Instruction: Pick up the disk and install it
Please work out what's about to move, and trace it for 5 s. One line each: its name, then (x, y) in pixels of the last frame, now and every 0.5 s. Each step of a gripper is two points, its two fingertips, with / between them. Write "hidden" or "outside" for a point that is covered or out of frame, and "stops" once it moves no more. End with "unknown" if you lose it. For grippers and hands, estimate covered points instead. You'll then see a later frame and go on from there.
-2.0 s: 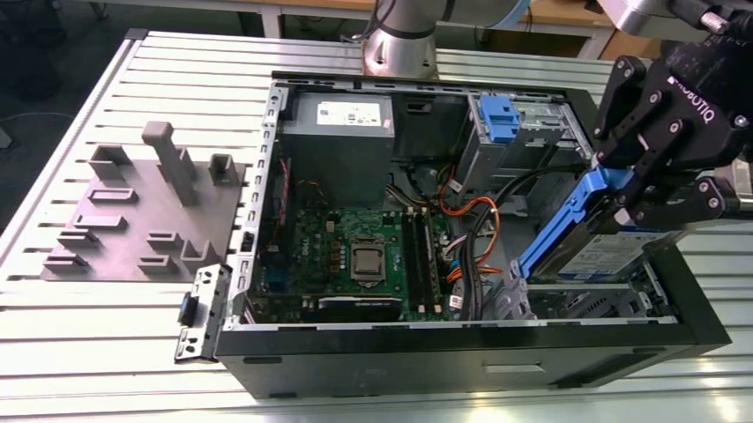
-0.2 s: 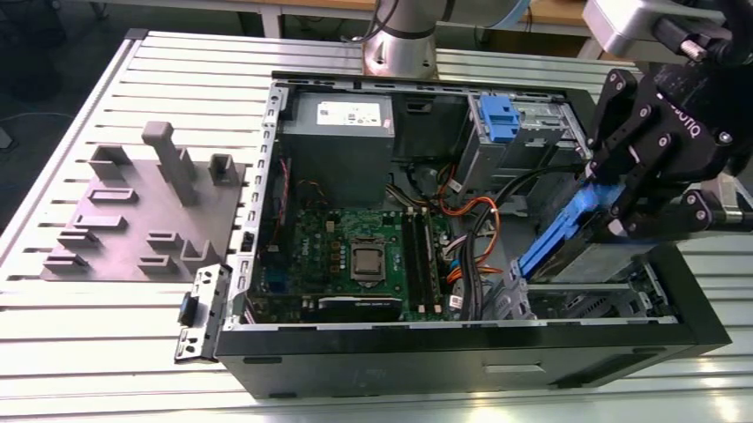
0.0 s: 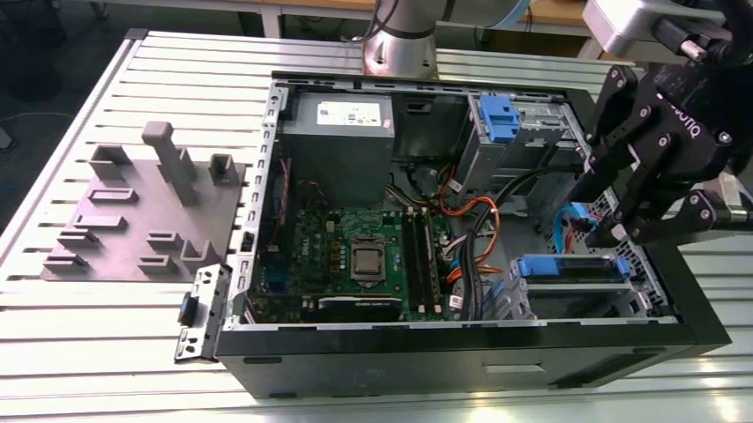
black Robotiq gripper: (572, 197)/(592, 241) (571, 202)/(587, 246) (568, 217)/(578, 244) (566, 230)/(570, 244) (561, 241)/(563, 248) (553, 247)/(556, 254) (550, 251)/(552, 258) stops

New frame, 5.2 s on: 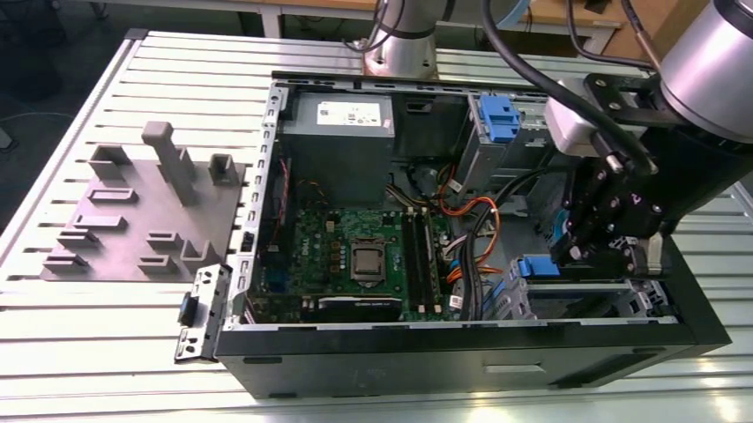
black Robotiq gripper: (553, 255)/(555, 262) (568, 254)/(570, 261) (582, 253)/(585, 260) (597, 251)/(600, 258) (599, 250)/(602, 257) (600, 246)/(604, 253) (600, 239)/(604, 246) (600, 233)/(604, 240) (601, 228)/(604, 235) (601, 223)/(605, 230) (598, 216)/(602, 223)

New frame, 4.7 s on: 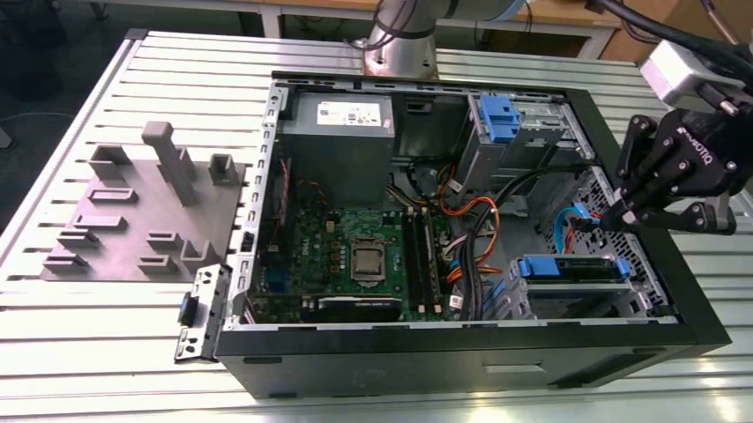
black Robotiq gripper: (601, 221)/(605, 228) (596, 213)/(600, 220) (597, 211)/(601, 218) (599, 210)/(603, 218) stops

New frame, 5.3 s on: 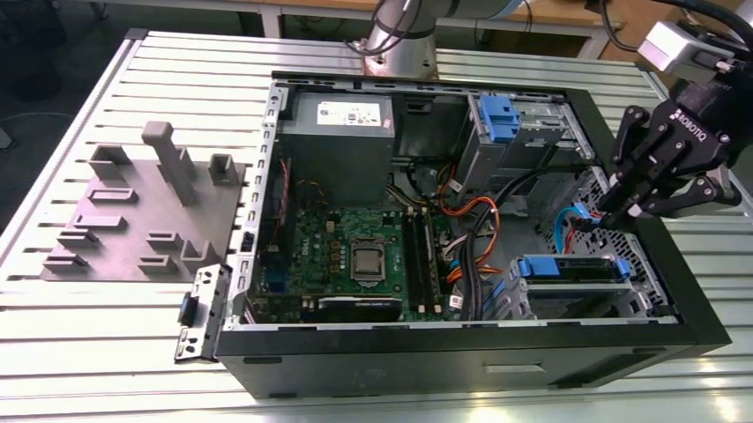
black Robotiq gripper: (597, 204)/(604, 222) (597, 207)/(603, 224) (597, 210)/(603, 221) (598, 212)/(602, 221) (599, 214)/(602, 221) (599, 216)/(603, 223) (601, 218)/(604, 225) stops

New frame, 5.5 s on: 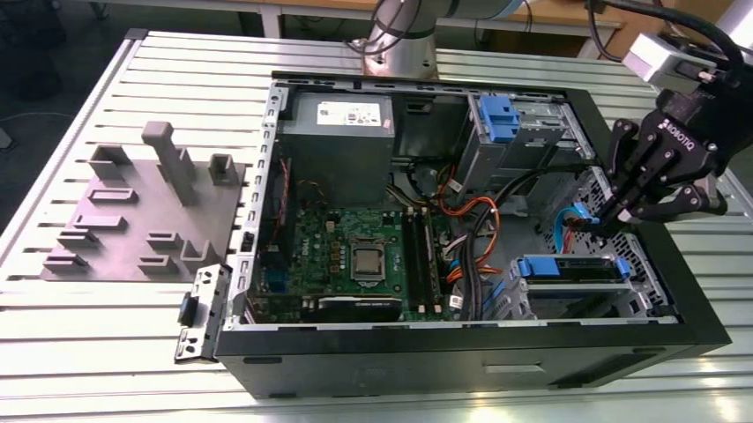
black Robotiq gripper: (594, 222)/(598, 229) (593, 224)/(597, 231) (593, 226)/(597, 233) (593, 230)/(596, 237) (592, 234)/(595, 241) (592, 237)/(595, 244) (591, 240)/(595, 247) (591, 242)/(594, 249) (591, 245)/(594, 252) stops

